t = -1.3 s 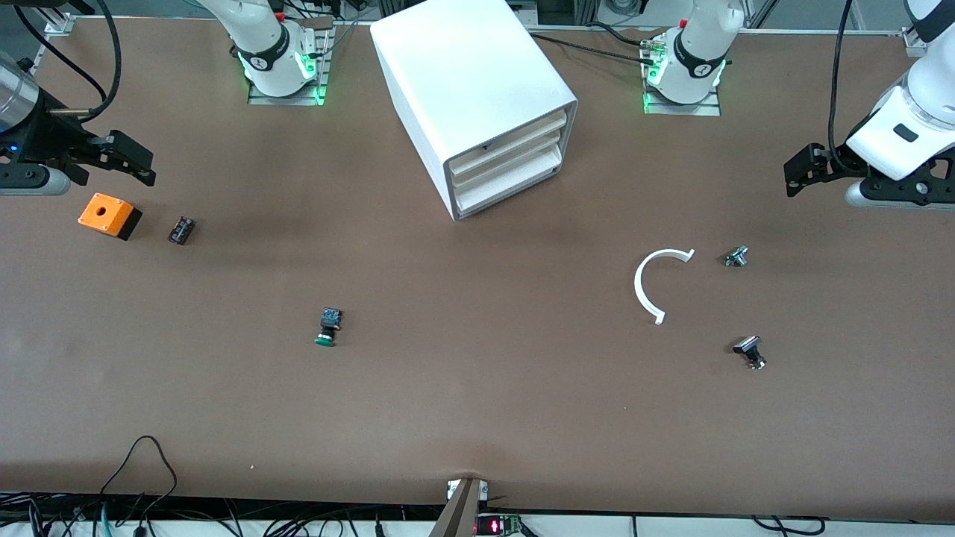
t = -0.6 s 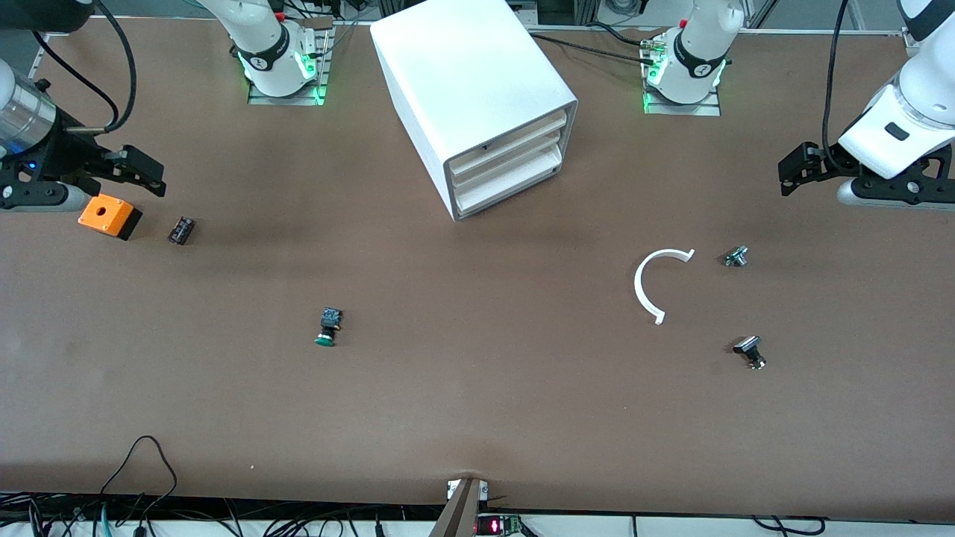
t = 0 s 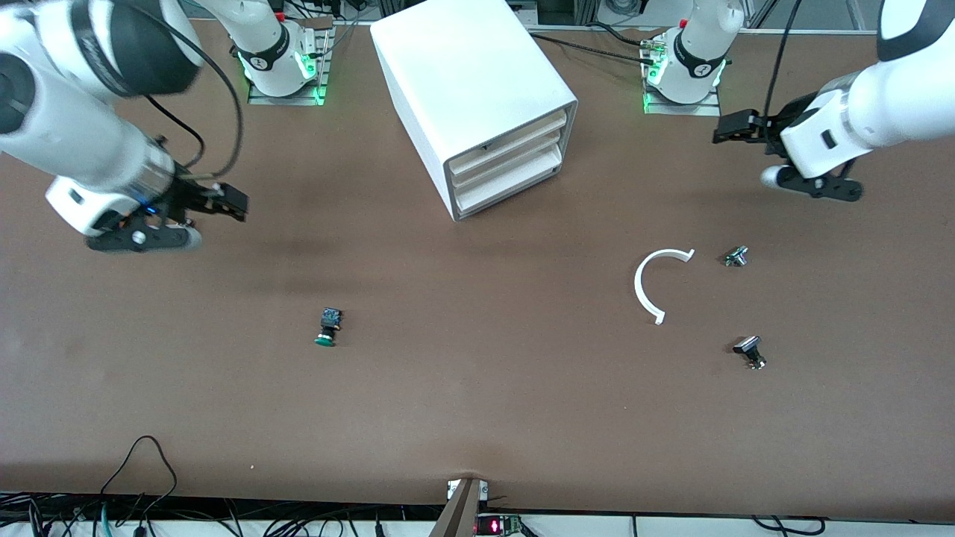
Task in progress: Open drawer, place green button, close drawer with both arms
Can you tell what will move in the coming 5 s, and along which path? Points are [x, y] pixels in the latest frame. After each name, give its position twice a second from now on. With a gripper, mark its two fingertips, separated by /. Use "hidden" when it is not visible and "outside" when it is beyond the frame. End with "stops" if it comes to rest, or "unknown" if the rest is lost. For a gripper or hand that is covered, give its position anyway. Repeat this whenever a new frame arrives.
green push button: [328, 327] [328, 327] [328, 327] [328, 327] [338, 327] [349, 328] hidden hidden [467, 264] [503, 226] [513, 214]
white drawer: [489, 158] [489, 158] [489, 158] [489, 158] [489, 158] [489, 158] [502, 173] [516, 190] [524, 203] stops
robot's left gripper: [716, 139]/[764, 149] [624, 185]/[653, 206] [561, 190]/[577, 214] [547, 184]/[551, 206] [538, 177]/[540, 195] [522, 166]/[523, 179] [527, 179]/[527, 182] [552, 214]/[553, 216] [562, 224]/[564, 235] [597, 221]/[609, 241] [664, 215]/[698, 230]
robot's right gripper: [183, 217]/[238, 216] [262, 276]/[308, 276] [290, 303]/[330, 303] [301, 321]/[339, 321] [315, 323]/[343, 323] [342, 322]/[360, 320] [355, 318]/[374, 316] [396, 297]/[416, 296] [468, 250]/[488, 254] [505, 214]/[523, 221] [512, 204]/[526, 215]

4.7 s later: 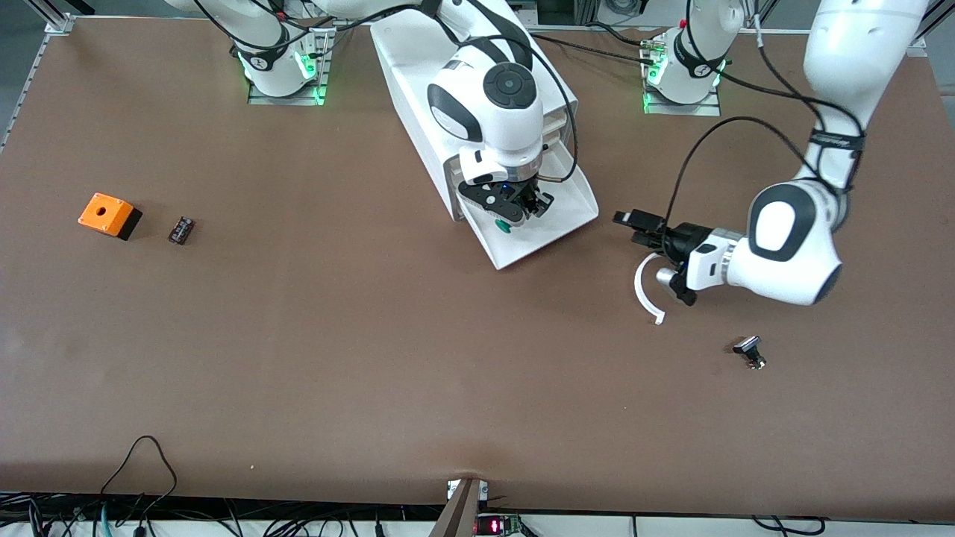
green push button: [509, 218] [515, 212] [518, 210] [518, 210] [518, 210] [518, 210] [498, 183] hidden hidden hidden hidden
white drawer: [525, 204] [525, 204] [525, 204] [525, 204] [525, 204] [525, 204] [504, 176] [491, 159] stops
robot's left gripper: [616, 217]/[634, 236] [686, 217]/[725, 232] [724, 231]/[775, 246] [713, 244]/[764, 254] [612, 276]/[653, 265] [542, 260]/[576, 246] [512, 232]/[545, 216] [488, 196]/[522, 183] [491, 193]/[525, 179] [541, 225]/[581, 213] [635, 243]/[687, 245]
robot's right gripper: [509, 208]/[526, 217] [513, 201]/[529, 213] [497, 206]/[537, 221] [382, 266]/[433, 270] [242, 278]/[301, 279] [158, 245]/[218, 244] [97, 199]/[160, 200] [115, 174]/[175, 177] [111, 171]/[171, 174] [86, 172]/[148, 174] [85, 171]/[147, 172]

